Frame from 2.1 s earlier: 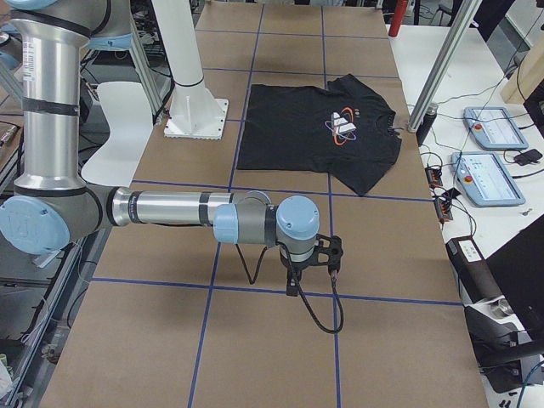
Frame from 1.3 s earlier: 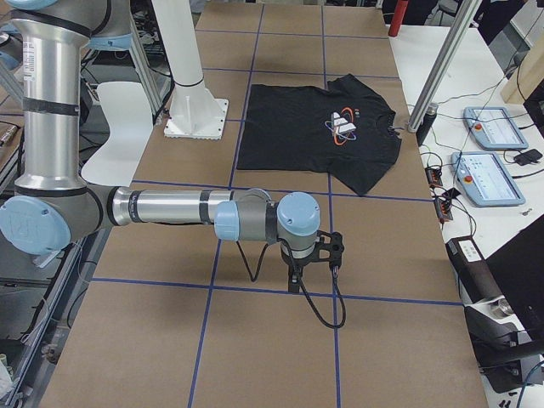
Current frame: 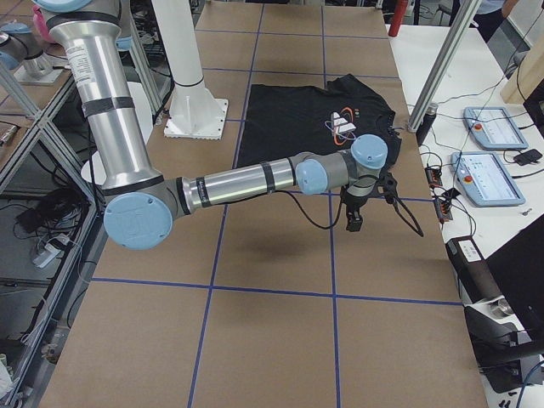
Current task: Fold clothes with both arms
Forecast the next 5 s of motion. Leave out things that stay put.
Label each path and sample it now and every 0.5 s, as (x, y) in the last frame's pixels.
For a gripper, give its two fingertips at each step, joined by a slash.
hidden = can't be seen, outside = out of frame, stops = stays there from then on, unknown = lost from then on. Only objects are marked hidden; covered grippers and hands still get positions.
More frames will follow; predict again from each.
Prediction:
robot's left gripper: outside outside/(346, 7) (351, 6)/(348, 12) stops
robot's right gripper: (343, 204)/(348, 229) (359, 189)/(367, 211) (364, 177)/(373, 196) (364, 174)/(374, 190) (363, 180)/(372, 195) (363, 185)/(370, 197) (362, 187)/(367, 196) (362, 190)/(366, 196) (362, 191)/(365, 196) (365, 188)/(366, 189) (367, 168)/(368, 168)

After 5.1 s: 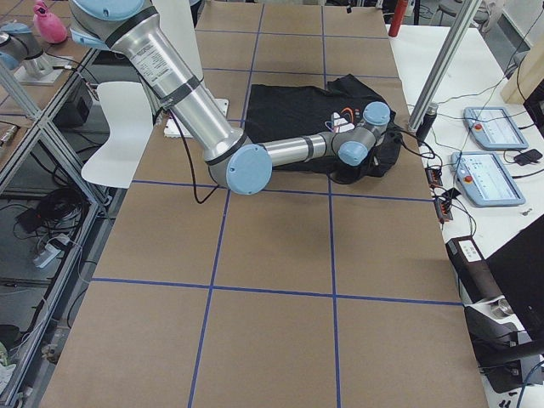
robot's left gripper: (352, 8)/(349, 14) (352, 8)/(349, 14) (352, 8)/(349, 14) (352, 8)/(349, 14) (352, 8)/(349, 14) (356, 17)/(354, 23) (364, 33)/(363, 38) (364, 55)/(364, 61) (359, 67)/(358, 73) (357, 70)/(356, 75) (354, 71)/(353, 77)
robot's right gripper: (366, 163)/(366, 163) (363, 140)/(363, 140) (364, 132)/(365, 132) (365, 131)/(365, 132) (366, 119)/(371, 127) (368, 108)/(374, 125) (362, 111)/(364, 130) (358, 111)/(360, 131) (358, 115)/(360, 135) stops

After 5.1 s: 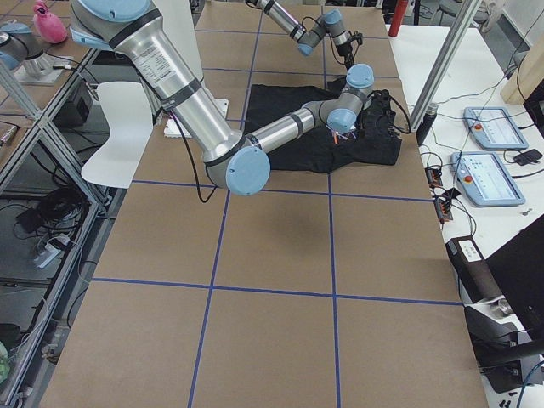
robot's left gripper: (354, 72)/(353, 78) (354, 73)/(353, 78) (354, 73)/(353, 78) (352, 73)/(351, 78) (352, 74)/(351, 77) (352, 75)/(352, 76) (352, 76)/(352, 76) (354, 74)/(354, 74) (356, 75)/(356, 75) (353, 91)/(353, 91) (355, 102)/(355, 102)

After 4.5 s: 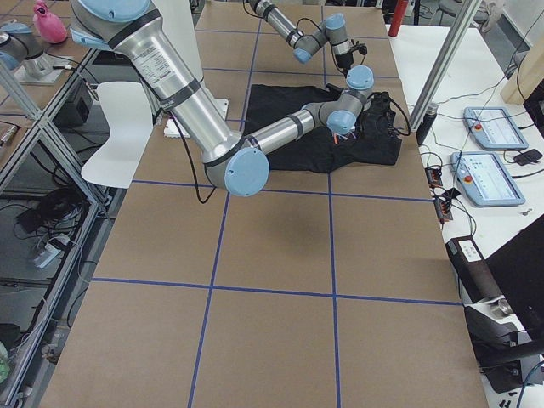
robot's left gripper: (353, 93)/(353, 93) (355, 102)/(355, 102) (359, 105)/(359, 105) (361, 105)/(361, 106) (363, 105)/(363, 105) (361, 101)/(365, 104) (344, 89)/(349, 92) (317, 69)/(321, 72) (305, 57)/(307, 60) stops
robot's right gripper: (358, 118)/(359, 137) (358, 118)/(360, 138) (357, 122)/(359, 141) (357, 124)/(358, 143) (357, 125)/(358, 144) (357, 124)/(358, 144) (348, 122)/(348, 143) (330, 125)/(326, 145) (294, 138)/(290, 158) (262, 144)/(258, 163) (245, 150)/(241, 167)

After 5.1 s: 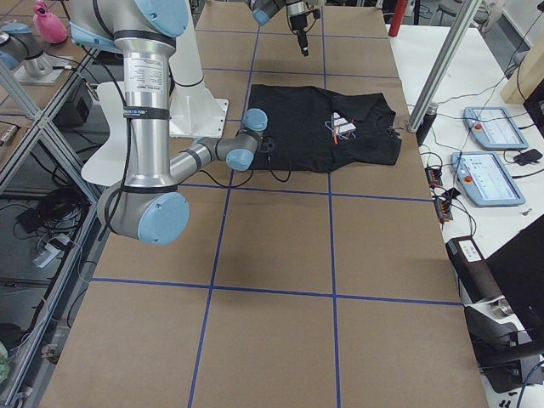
robot's left gripper: (304, 55)/(306, 57) (304, 55)/(306, 57) (303, 54)/(305, 56) (303, 52)/(305, 55) (303, 53)/(305, 55) (303, 53)/(305, 55) (303, 53)/(305, 55) (303, 53)/(305, 55) (302, 53)/(304, 55) (296, 55)/(298, 58) (277, 68)/(278, 72)
robot's right gripper: (243, 151)/(240, 168) (240, 154)/(237, 169) (240, 157)/(238, 170) (241, 160)/(239, 171) (241, 162)/(240, 167) (240, 164)/(240, 167) (239, 164)/(238, 168) (239, 165)/(238, 167) (242, 162)/(242, 163) (247, 152)/(247, 152) (248, 148)/(248, 148)

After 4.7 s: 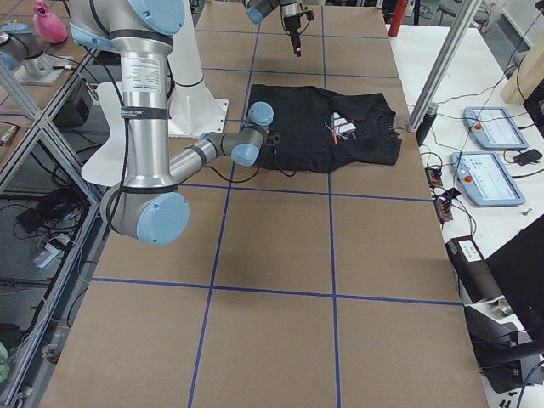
robot's left gripper: (289, 59)/(291, 63) (271, 72)/(272, 76) (261, 78)/(262, 83) (257, 81)/(258, 87) (254, 84)/(255, 90) (254, 85)/(254, 91) (253, 87)/(254, 91) (254, 91)/(254, 91) (253, 84)/(253, 84) (248, 75)/(248, 75) (239, 71)/(239, 72)
robot's right gripper: (248, 150)/(248, 150) (248, 147)/(248, 147) (249, 144)/(249, 145) (250, 144)/(250, 144) (251, 143)/(250, 144) (251, 143)/(251, 144) (252, 143)/(252, 144) (252, 144)/(252, 145) (247, 142)/(247, 143) (237, 140)/(236, 141) (225, 140)/(225, 141)

